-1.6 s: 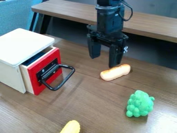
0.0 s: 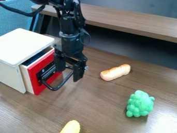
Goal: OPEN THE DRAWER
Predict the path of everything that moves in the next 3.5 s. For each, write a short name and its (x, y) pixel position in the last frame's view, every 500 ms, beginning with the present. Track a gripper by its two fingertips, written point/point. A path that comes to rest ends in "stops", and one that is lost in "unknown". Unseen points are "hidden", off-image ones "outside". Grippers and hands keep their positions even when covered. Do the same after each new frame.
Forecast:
wooden drawer with red front and black handle: (32, 66) (32, 66) (33, 66) (35, 67) (41, 70) (51, 73) stops
black robot gripper: (60, 71)/(77, 81) (58, 73)/(75, 82) (60, 77)/(77, 85) (68, 83)/(84, 91) (77, 88)/(93, 96) (88, 89)/(103, 99) (87, 84)/(103, 94) (87, 74)/(105, 83)

